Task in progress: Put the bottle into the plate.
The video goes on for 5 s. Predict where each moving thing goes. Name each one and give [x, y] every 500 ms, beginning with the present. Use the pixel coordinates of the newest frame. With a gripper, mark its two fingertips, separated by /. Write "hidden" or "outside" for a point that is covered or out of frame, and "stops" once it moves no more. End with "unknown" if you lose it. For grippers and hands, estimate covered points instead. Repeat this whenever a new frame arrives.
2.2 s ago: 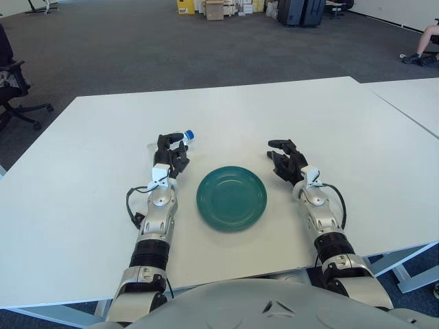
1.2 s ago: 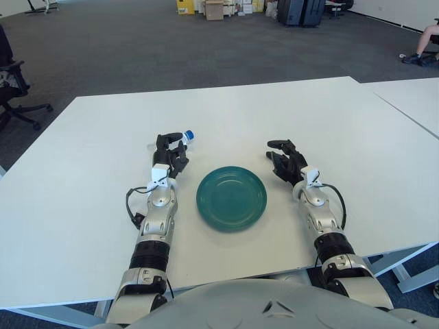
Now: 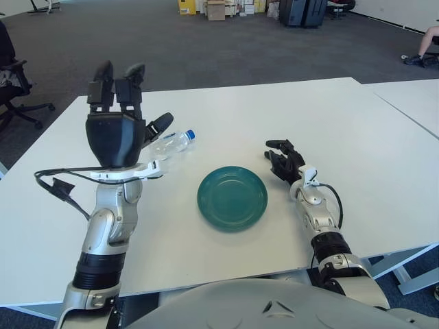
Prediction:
left gripper: [171, 115]/[142, 66] [170, 124]/[152, 80] [170, 134]/[162, 94] [173, 143]/[172, 110] [182, 154]/[183, 129] [178, 156]/[181, 127] [170, 148]/[168, 112] [163, 143]/[159, 101] [168, 146]/[165, 110] [176, 149]/[172, 116] [180, 150]/[175, 119]

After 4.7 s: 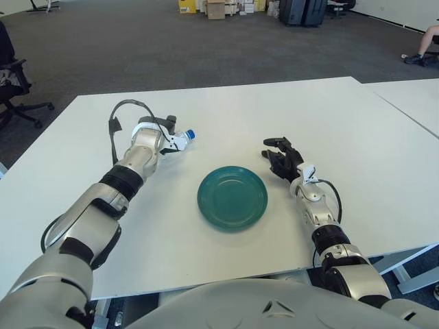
clear bottle with blue cap: [171, 145] [171, 145] [171, 145] [171, 145] [174, 145] [177, 145] [180, 145] [182, 145] [184, 146] stops
left gripper: [179, 150]/[175, 119] [181, 150]/[174, 120] [174, 150]/[165, 124] [173, 153]/[163, 127] [176, 156]/[167, 131] [179, 156]/[170, 130] [180, 157]/[174, 130] [179, 157]/[177, 131] [177, 158]/[181, 132] [175, 159]/[181, 134] [175, 160]/[180, 136]

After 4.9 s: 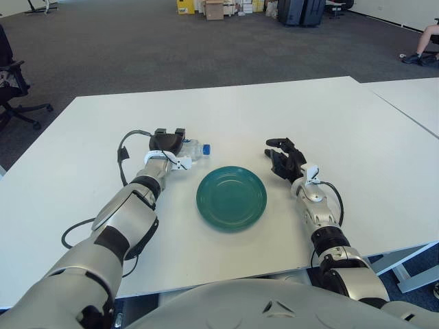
clear bottle with blue cap: [185, 148] [185, 149] [180, 149] [173, 129] [182, 99] [201, 112] [219, 126] [227, 154] [227, 171] [225, 173] [221, 172]
left gripper: [175, 160]/[180, 136] [175, 160]/[180, 136] [171, 158]/[177, 135] [165, 145]/[172, 119] [180, 117]/[185, 83] [194, 129]/[207, 95] [209, 141]/[228, 108] [214, 162]/[240, 137] [214, 177]/[243, 157] [212, 177]/[240, 159] [209, 176]/[234, 158]

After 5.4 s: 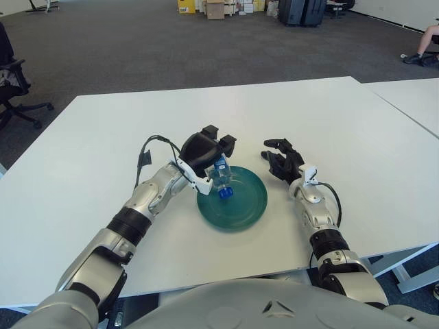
clear bottle with blue cap: [219, 172] [221, 175] [224, 178] [226, 180] [227, 181] [229, 183] [229, 186] [229, 189] [230, 192] stops
left gripper: [208, 176]/[229, 156] [210, 179]/[232, 160] [212, 182]/[235, 164] [214, 183]/[238, 166] [215, 184]/[241, 167] [216, 185]/[243, 169] [217, 187]/[243, 171] [217, 190]/[243, 174] [218, 192]/[243, 177] [219, 193]/[246, 178] [220, 192]/[247, 178]

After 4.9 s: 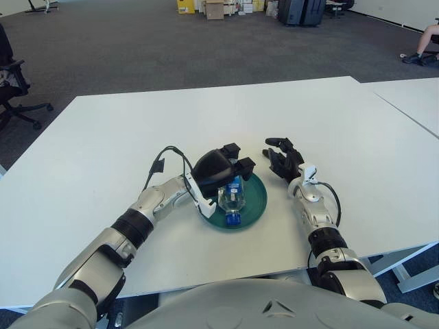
clear bottle with blue cap: [232, 193] [235, 188] [236, 188] [240, 189] [254, 190] [254, 182] stops
green plate: [232, 198] [232, 198] [232, 198] [233, 198] [239, 198] [243, 197] stops
left gripper: [219, 193]/[246, 180] [224, 189]/[250, 174] [224, 189]/[251, 173] [228, 191]/[252, 172] [241, 195]/[259, 166] [241, 194]/[262, 162] [242, 192]/[261, 160] [233, 175]/[247, 146] [211, 138]/[213, 112] [197, 120]/[192, 100] [194, 133]/[190, 121]

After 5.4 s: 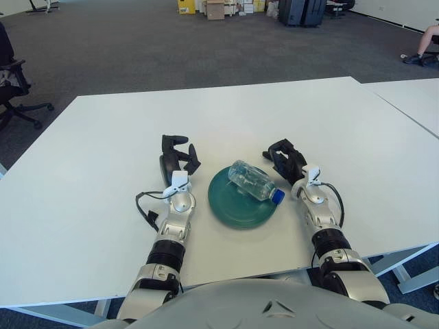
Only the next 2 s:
left gripper: [191, 144]/[188, 139] [199, 149]/[198, 143] [199, 159]/[199, 153] [198, 160]/[199, 154] [196, 158]/[196, 153]

